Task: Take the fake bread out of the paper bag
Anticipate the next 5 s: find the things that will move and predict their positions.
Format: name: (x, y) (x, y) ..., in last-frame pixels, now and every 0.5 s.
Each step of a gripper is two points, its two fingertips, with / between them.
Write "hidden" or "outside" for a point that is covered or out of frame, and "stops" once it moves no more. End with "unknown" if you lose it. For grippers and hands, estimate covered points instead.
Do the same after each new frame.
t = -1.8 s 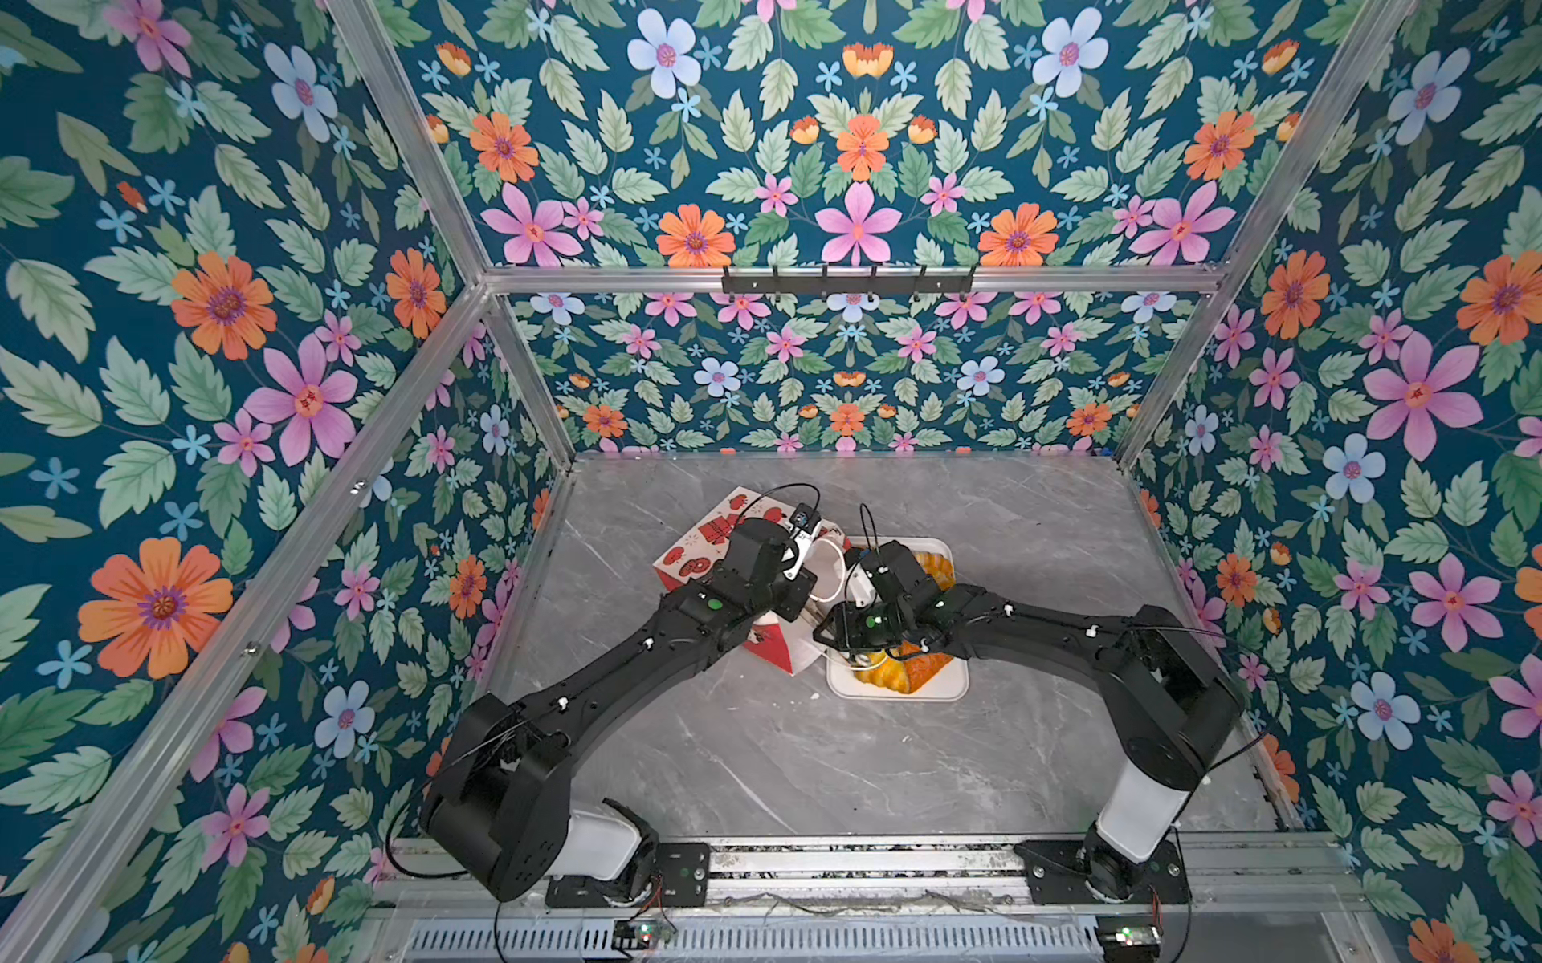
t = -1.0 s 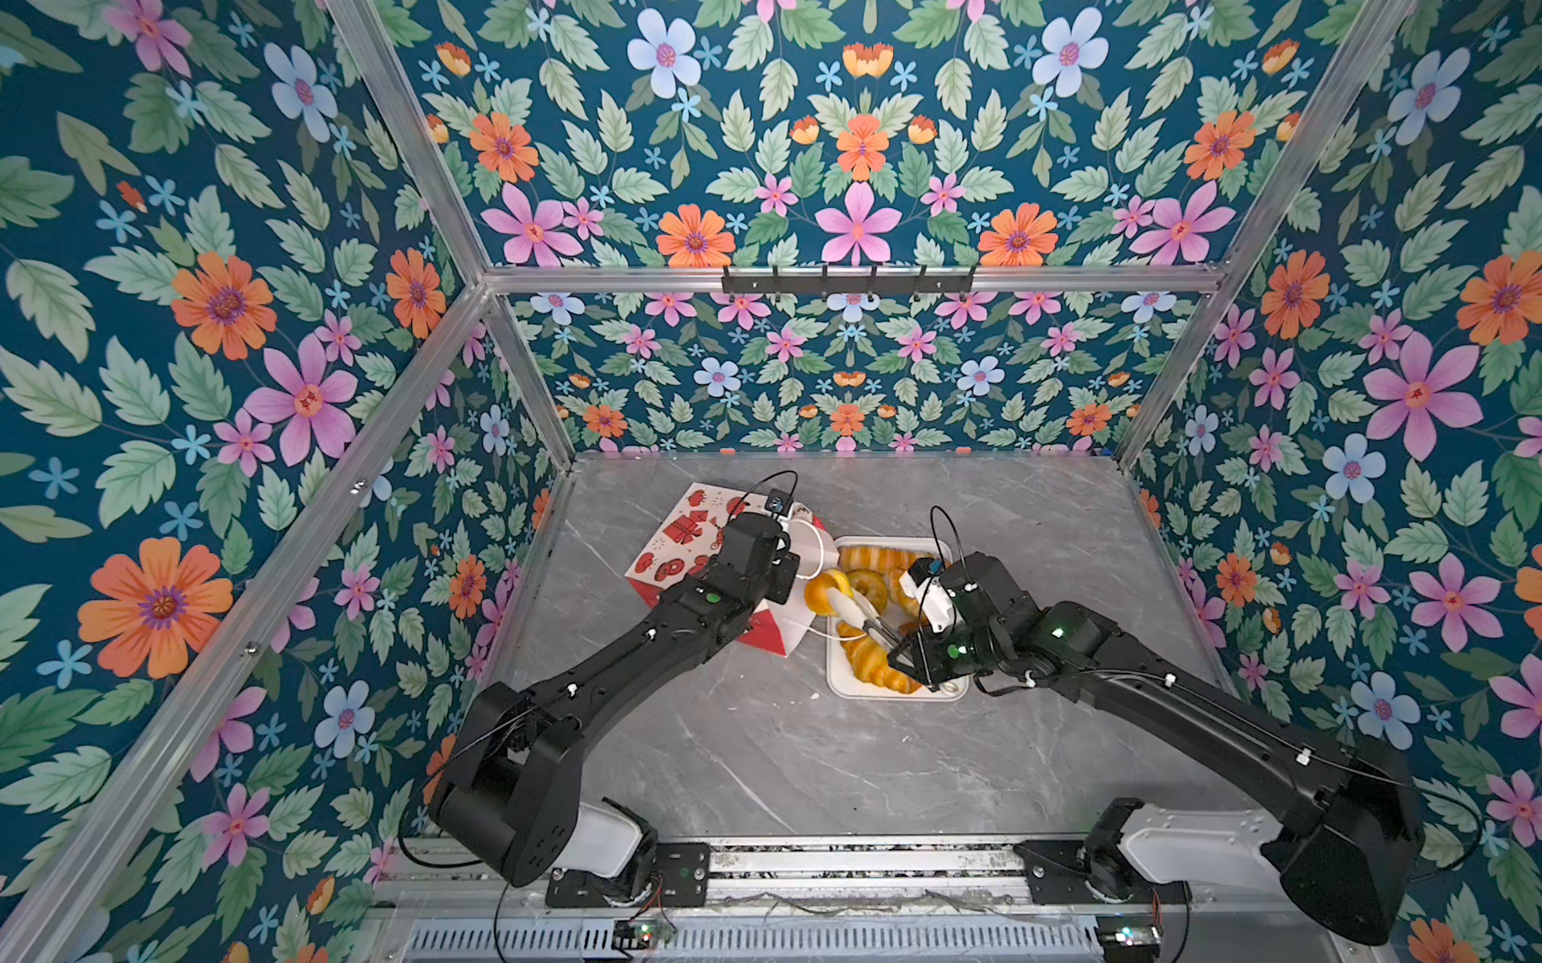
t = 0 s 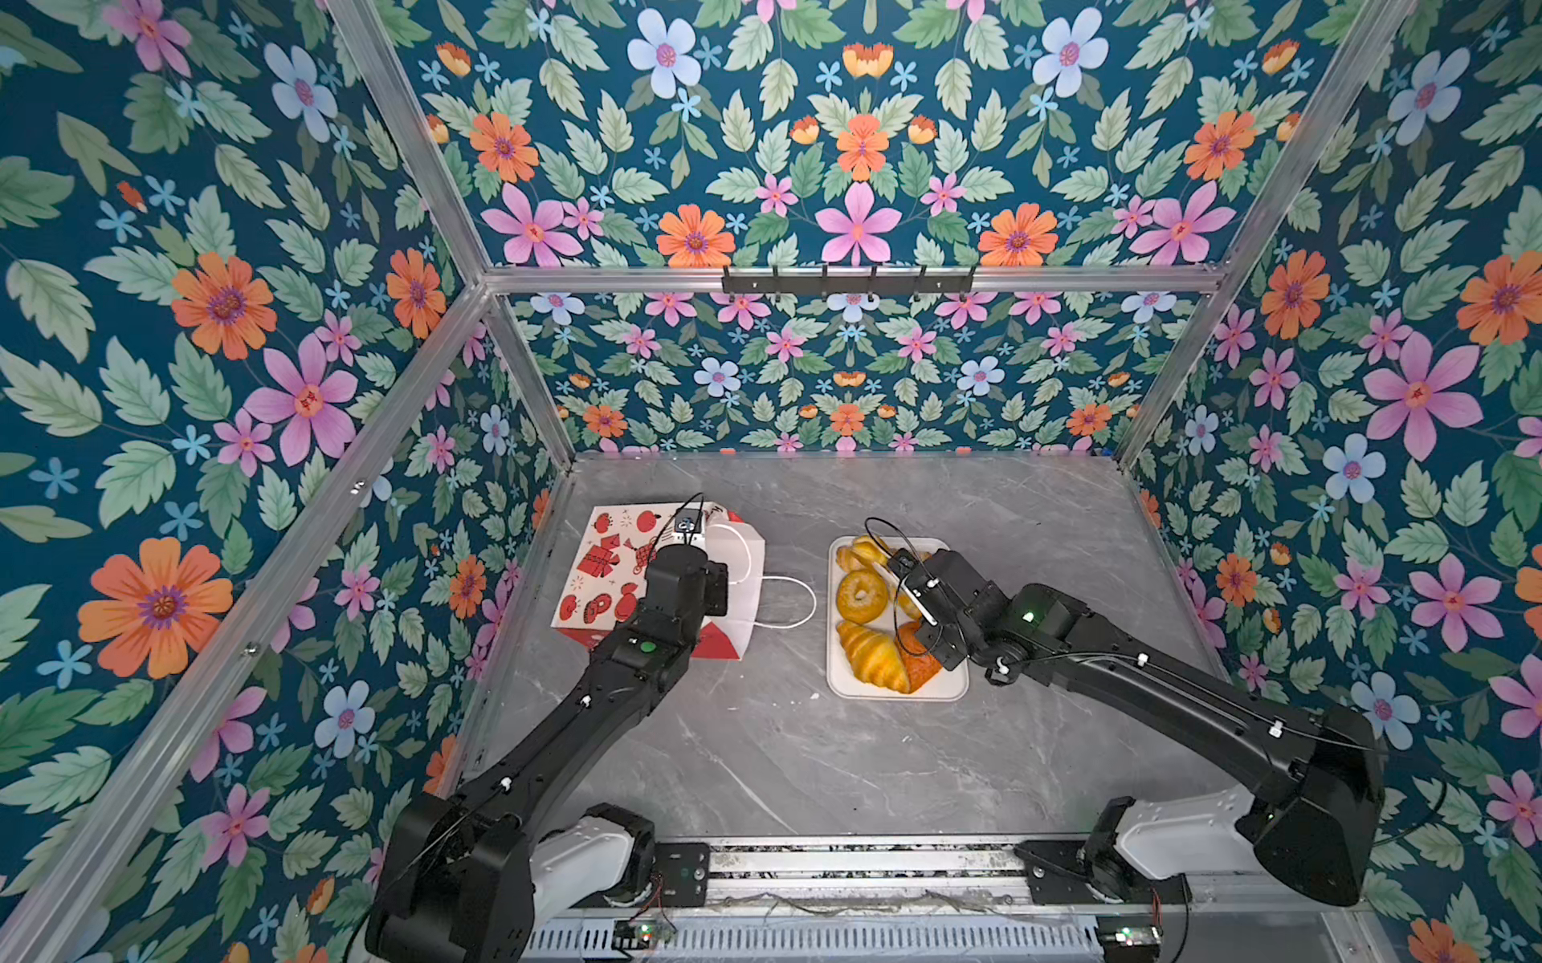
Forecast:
red and white paper bag: (658, 578) (653, 578) (653, 573) (653, 575) (653, 575) (665, 571) (724, 546) (769, 556) (794, 570) (765, 575) (766, 570)
metal tongs: (935, 616) (918, 616) (911, 614) (915, 623) (922, 621) (941, 619) (1006, 617) (1024, 645) (1027, 660) stops
robot's left gripper: (703, 557)/(703, 557) (694, 559)/(694, 559) (691, 556)/(691, 556) (691, 558)/(691, 558) (692, 559)/(692, 559) (694, 559)/(694, 559) (709, 520)/(709, 520) (740, 530)/(740, 530) (758, 546)/(758, 546) (741, 530)/(748, 525) (740, 525)/(745, 522)
robot's right gripper: (935, 619)/(945, 608) (931, 615)/(941, 603) (932, 636)/(941, 623) (937, 658)/(949, 637) (940, 660)/(956, 638) (945, 655)/(965, 635) (1014, 642)/(1037, 640) (1021, 670)/(1046, 677) (1013, 655)/(1059, 675) stops

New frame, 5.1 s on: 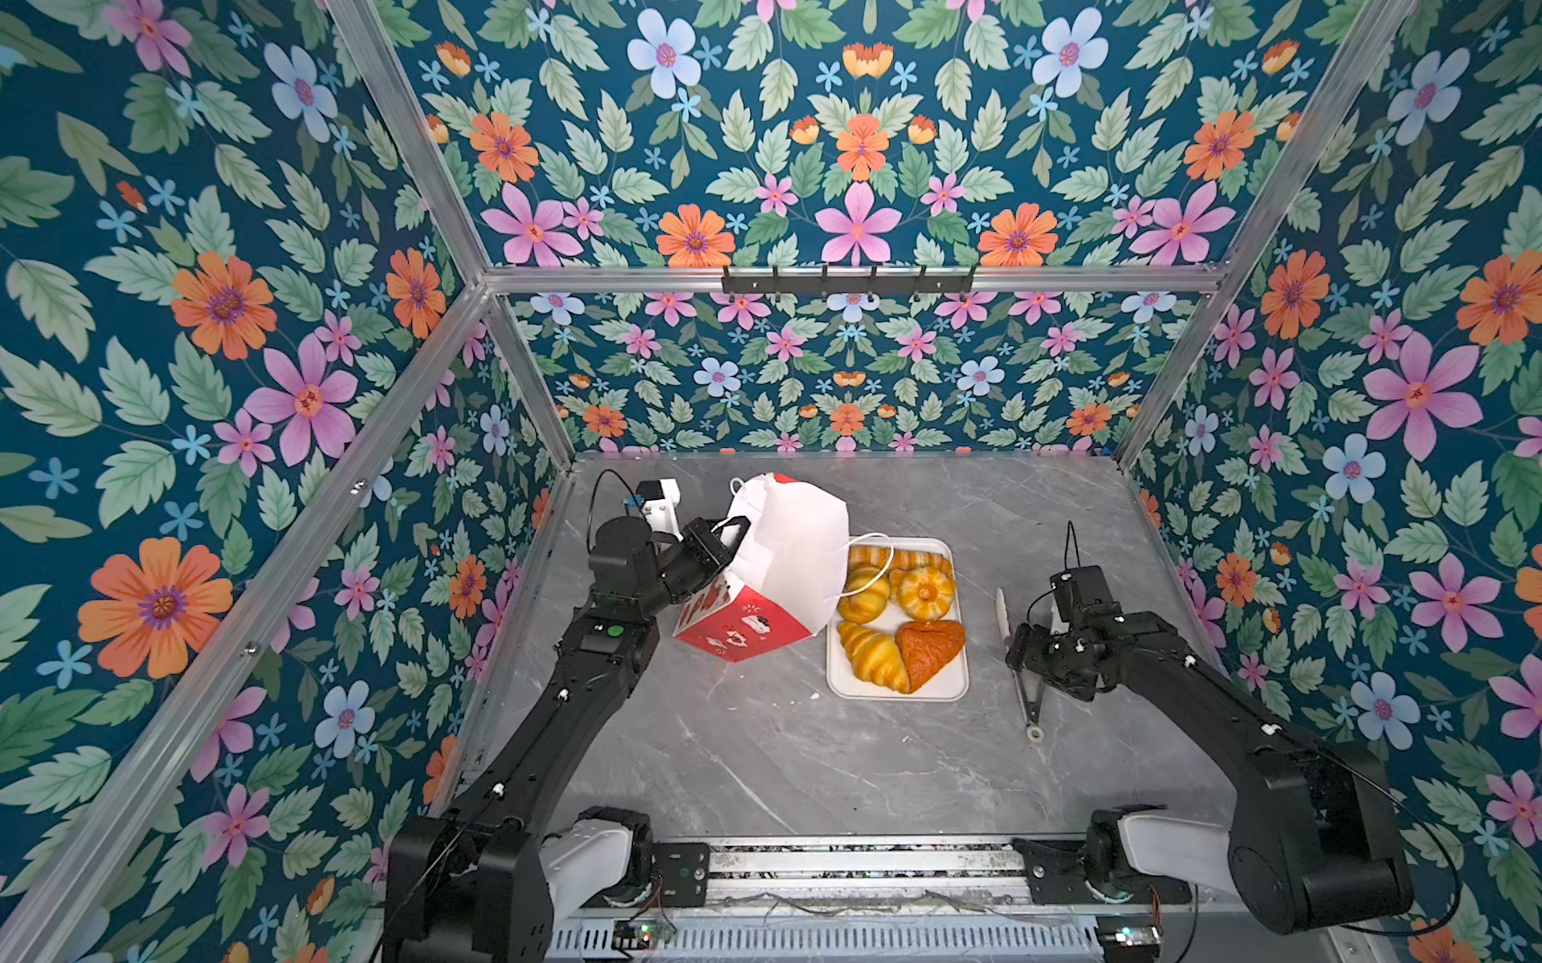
red and white paper bag: (769, 568) (773, 564) (778, 561) (776, 559) (764, 561) (744, 566) (708, 604) stops
robot's left gripper: (745, 523)/(748, 520) (754, 523)/(755, 520) (754, 520)/(755, 515) (742, 520)/(743, 511) (724, 528)/(729, 507) (690, 539)/(710, 509) (658, 562)/(696, 531) (677, 548)/(703, 522) stops
robot's right gripper: (1009, 660)/(1054, 680) (1005, 659)/(1049, 678) (1004, 659)/(1048, 678) (1002, 659)/(1046, 679) (1002, 661)/(1045, 681) (1002, 662)/(1045, 682) (1000, 659)/(1044, 678) (985, 636)/(1029, 649) (848, 619)/(887, 611) (789, 647)/(824, 643) (783, 678)/(807, 677)

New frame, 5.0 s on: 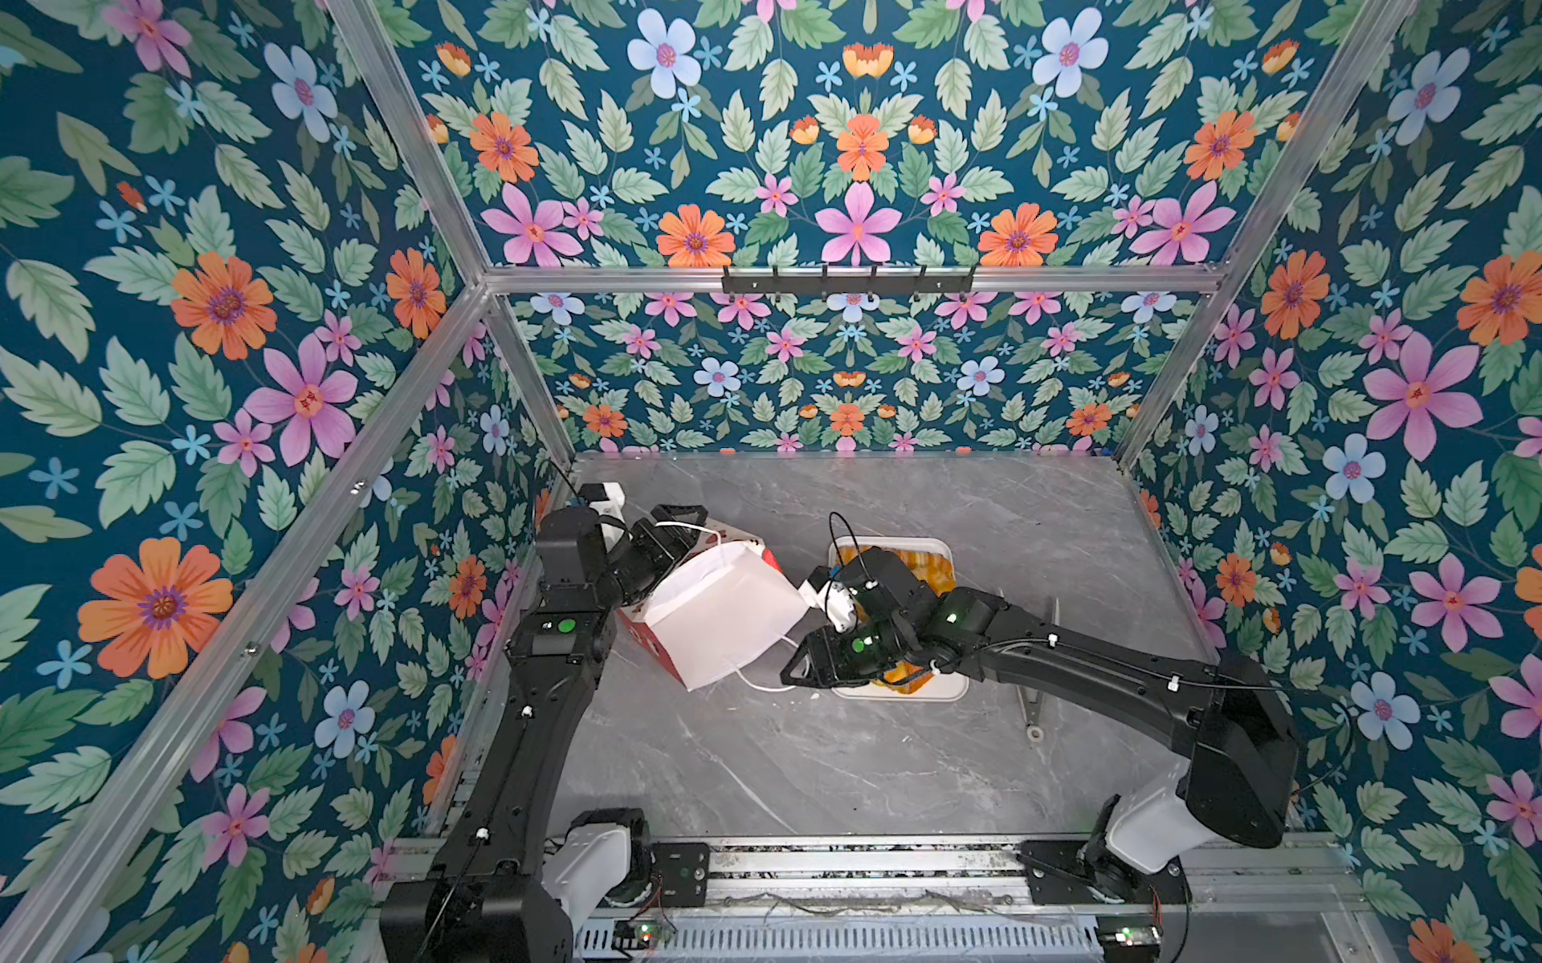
red and white paper bag: (711, 604) (711, 592) (726, 569) (754, 544) (749, 544) (737, 544) (738, 547) (738, 548) (722, 542) stops
robot's left gripper: (683, 539)/(706, 510) (677, 540)/(704, 510) (659, 546)/(696, 516) (656, 537)/(696, 508) (617, 530)/(668, 503) (584, 551)/(642, 521) (581, 549)/(640, 519) (572, 553)/(633, 523) (566, 592)/(625, 564) (588, 617)/(649, 599) (601, 600)/(660, 588)
robot's right gripper: (784, 676)/(803, 675) (801, 623)/(802, 623) (810, 561)/(810, 561) (828, 530)/(829, 530) (823, 521)/(824, 521) (796, 506)/(796, 506) (817, 540)/(821, 539) (839, 522)/(868, 522) (888, 521)/(926, 515) (1001, 589)/(1054, 590) (1033, 596)/(1087, 603)

